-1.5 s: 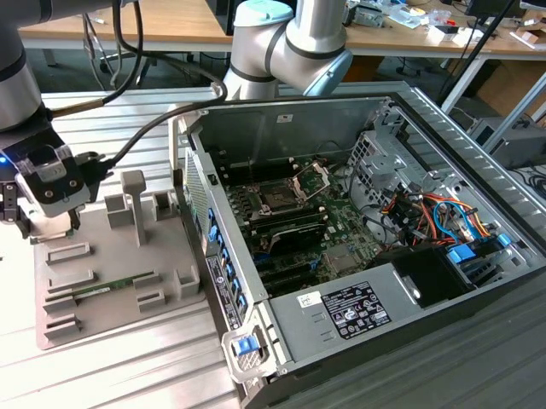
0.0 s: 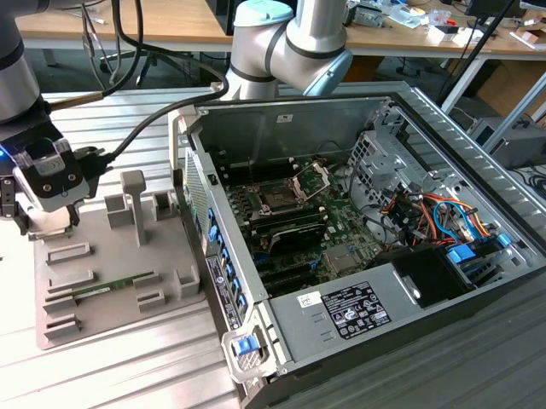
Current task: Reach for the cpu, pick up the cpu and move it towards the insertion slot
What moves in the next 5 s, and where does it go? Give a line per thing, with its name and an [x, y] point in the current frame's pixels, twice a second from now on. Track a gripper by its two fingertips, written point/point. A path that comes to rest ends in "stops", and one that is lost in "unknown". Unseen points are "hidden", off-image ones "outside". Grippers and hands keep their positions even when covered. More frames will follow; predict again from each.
silver square CPU: [49, 221] [48, 217] [47, 214] [46, 211] [46, 210] [45, 209] [45, 207] [45, 206] [45, 205] stops
gripper: [72, 216]/[30, 225] [72, 215]/[29, 224] [71, 211]/[28, 220] [71, 208]/[27, 217] [71, 206]/[27, 215] [71, 205]/[27, 214] [70, 204]/[26, 213] [70, 203]/[26, 211] stops

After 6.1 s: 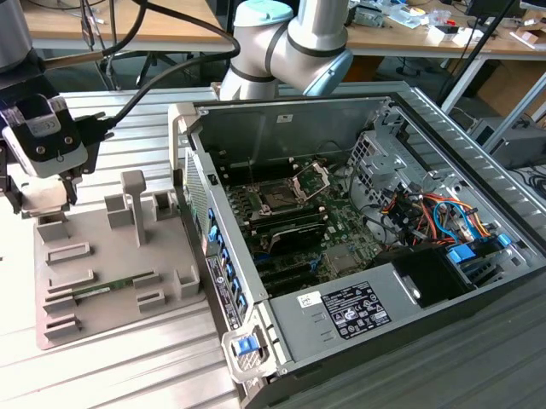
silver square CPU: [44, 197] [44, 195] [44, 194] [44, 193] [44, 192] [44, 191] [44, 190] [44, 189] stops
gripper: [69, 195]/[24, 203] [69, 194]/[24, 202] [69, 192]/[23, 201] [69, 191]/[23, 199] [70, 190]/[23, 198] [70, 189]/[23, 197] [70, 188]/[23, 196] [70, 187]/[23, 195] stops

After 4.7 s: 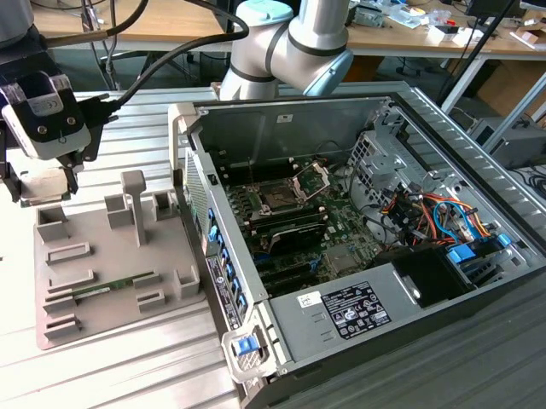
silver square CPU: [44, 186] [43, 184] [43, 182] [43, 180] [43, 179] [42, 177] [42, 174] [42, 172] [42, 170] stops
gripper: [70, 184]/[23, 192] [70, 182]/[23, 190] [70, 181]/[23, 189] [70, 179]/[22, 187] [70, 177]/[22, 185] [70, 176]/[22, 183] [70, 174]/[21, 181] [70, 172]/[21, 179] [70, 170]/[20, 177] stops

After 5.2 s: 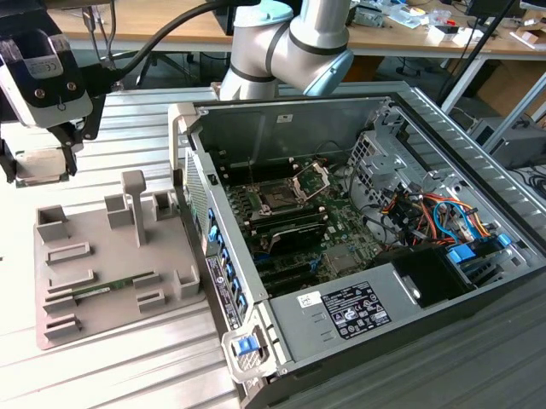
silver square CPU: [40, 166] [40, 163] [39, 161] [39, 158] [38, 156] [37, 153] [36, 150] [35, 147] [34, 144] [33, 141] [32, 138]
gripper: [69, 165]/[19, 172] [69, 163]/[18, 170] [68, 160]/[17, 167] [67, 158]/[16, 164] [67, 155]/[15, 162] [66, 153]/[14, 159] [66, 150]/[13, 157] [65, 147]/[12, 153] [65, 145]/[11, 151] [64, 142]/[10, 148] [63, 138]/[9, 144]

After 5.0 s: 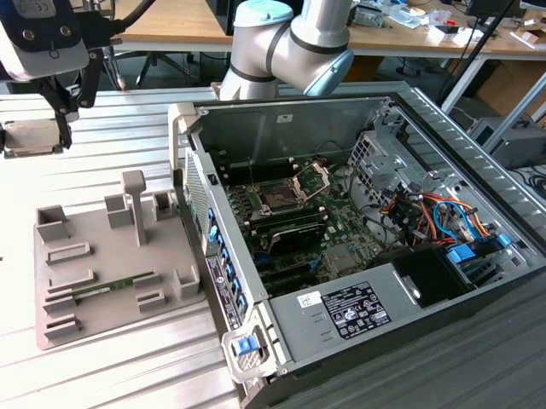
silver square CPU: [32, 138] [31, 134] [30, 131] [29, 127] [28, 123] [27, 120] [26, 116] [25, 112] [24, 108] [23, 104] [22, 100]
gripper: [63, 138]/[9, 144] [63, 136]/[8, 141] [62, 133]/[6, 138] [61, 130]/[5, 135] [61, 126]/[4, 131] [60, 124]/[3, 128] [59, 120]/[1, 125] [59, 116]/outside [57, 112]/outside [56, 107]/outside [55, 104]/outside

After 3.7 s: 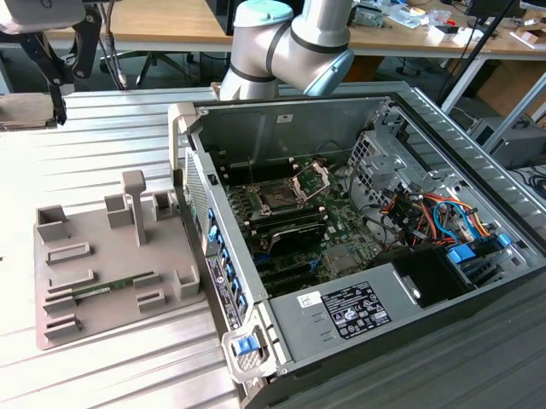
silver square CPU: [25, 111] [24, 107] [23, 103] [22, 99] [21, 98] [23, 98] [29, 98] [37, 98] [48, 97] [57, 97] [66, 97]
gripper: [58, 115]/outside [57, 110]/outside [56, 106]/outside [55, 103]/outside [55, 103]/outside [56, 103]/outside [62, 102]/[2, 105] [70, 102]/[11, 105] [80, 101]/[21, 104] [87, 101]/[30, 104] [96, 100]/[40, 103]

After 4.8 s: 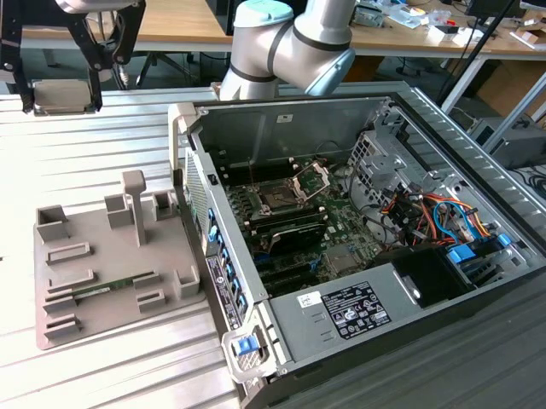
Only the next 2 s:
silver square CPU: [62, 97] [72, 97] [82, 96] [93, 96] [103, 96]
gripper: [93, 101]/[37, 104] [102, 100]/[47, 103] [113, 100]/[59, 102] [122, 99]/[68, 102] [130, 99]/[78, 101]

